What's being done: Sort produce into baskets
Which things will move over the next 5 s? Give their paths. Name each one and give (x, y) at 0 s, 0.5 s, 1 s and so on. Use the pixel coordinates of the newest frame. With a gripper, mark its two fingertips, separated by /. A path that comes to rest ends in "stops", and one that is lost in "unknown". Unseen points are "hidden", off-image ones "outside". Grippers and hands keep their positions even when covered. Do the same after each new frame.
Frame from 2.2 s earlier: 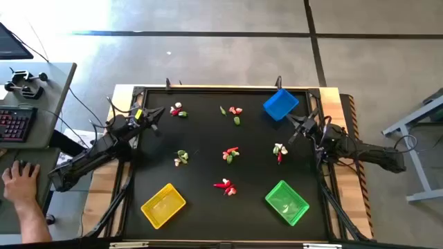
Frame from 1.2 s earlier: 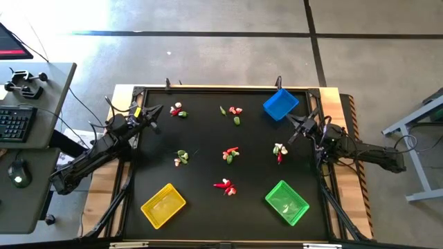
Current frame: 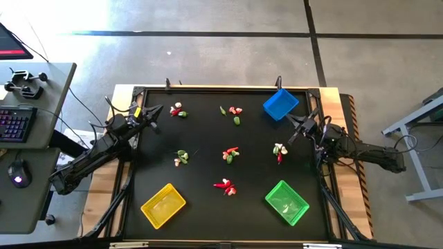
right gripper: (286, 116)/(287, 114) (284, 118)/(286, 116) (297, 119)/(298, 116) (287, 117)/(289, 115) (275, 127)/(277, 122) (269, 142)/(273, 133) (272, 151)/(275, 142) (272, 154)/(275, 145) (267, 152)/(270, 146) (257, 151)/(259, 147) (227, 159)/(228, 154)

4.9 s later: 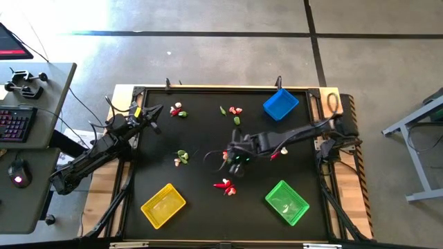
right gripper: (235, 155)/(237, 150) (196, 177)/(196, 172) (173, 198)/(173, 192) (174, 200)/(173, 194) (174, 201)/(174, 194) (176, 182)/(176, 174) (178, 166)/(180, 157) (184, 152)/(187, 143) (203, 135)/(208, 126) (222, 125)/(227, 116) (226, 123)/(231, 114)

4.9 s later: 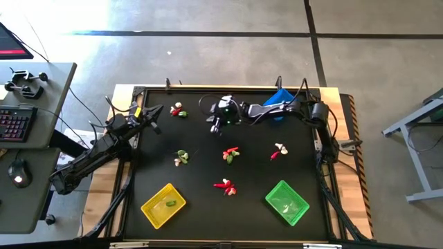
green gourd: hidden hidden hidden hidden hidden (204, 149) (181, 174) (172, 189) (171, 192) (170, 193) (169, 198)
right gripper: (226, 123)/(230, 114) (229, 123)/(233, 116) (232, 123)/(236, 117) (234, 122)/(238, 118) (229, 124)/(233, 120) (204, 151)/(206, 146) (181, 177)/(181, 171) (172, 191)/(171, 186) (171, 195)/(170, 189) (172, 189)/(171, 182) (173, 175)/(173, 166)

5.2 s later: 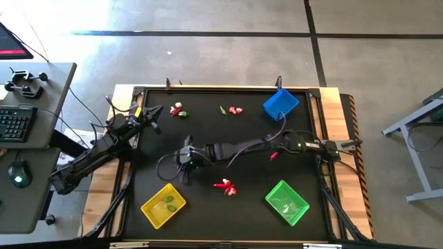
left gripper: (163, 107)/(162, 105) (164, 107)/(162, 105) (166, 109)/(165, 107) (174, 114)/(173, 108) (182, 118)/(181, 109) (183, 119)/(182, 110) (183, 117)/(183, 112) (171, 143)/(172, 138) (157, 175)/(161, 172) (155, 195)/(159, 192) (155, 206)/(161, 203)
right gripper: (174, 169)/(174, 160) (186, 155)/(190, 147) (221, 152)/(224, 147) (229, 148)/(231, 145) (237, 145)/(238, 142) stops

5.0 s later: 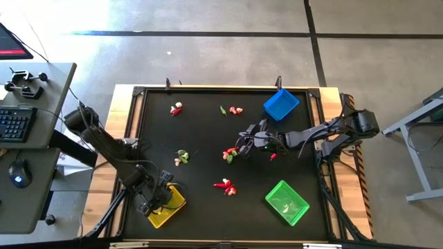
green gourd: (181, 153) (181, 153) hidden (181, 153) (181, 153) (181, 153) hidden hidden hidden hidden (160, 205)
left gripper: (155, 206)/(161, 203) (158, 201)/(168, 194) (178, 163)/(180, 151) (180, 158)/(181, 147) (181, 157)/(181, 148) (181, 155)/(181, 151) (171, 167)/(172, 162) (158, 193)/(162, 189) (155, 204)/(161, 199) (158, 201)/(166, 195) (163, 194)/(171, 186)
right gripper: (237, 145)/(238, 142) (237, 145)/(238, 142) (234, 147)/(235, 143) (232, 147)/(233, 144) (232, 147)/(233, 144) (232, 147)/(233, 144) (232, 147)/(233, 144) (232, 147)/(233, 144) (232, 149)/(233, 144) (232, 151)/(233, 145) (231, 156)/(234, 147)

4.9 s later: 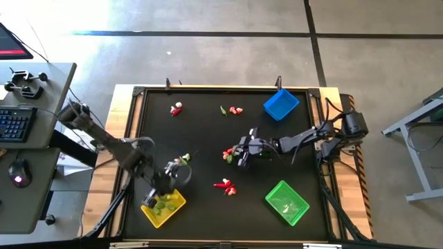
green gourd: (229, 159) (229, 159) hidden hidden hidden hidden hidden (222, 169) (219, 167) stops
left gripper: (160, 199)/(170, 191) (174, 175)/(179, 166) (191, 163)/(192, 157) (195, 160)/(196, 158) (195, 159)/(196, 157) (196, 155)/(197, 153) (197, 150)/(197, 148) stops
right gripper: (232, 154)/(234, 146) (227, 164)/(233, 154) (225, 163)/(233, 155) (226, 162)/(233, 156) (227, 161)/(232, 157) (225, 165)/(230, 161) (222, 172)/(227, 168) (221, 172)/(226, 167) (220, 170)/(227, 162) (218, 171)/(227, 159) (215, 169)/(224, 158)

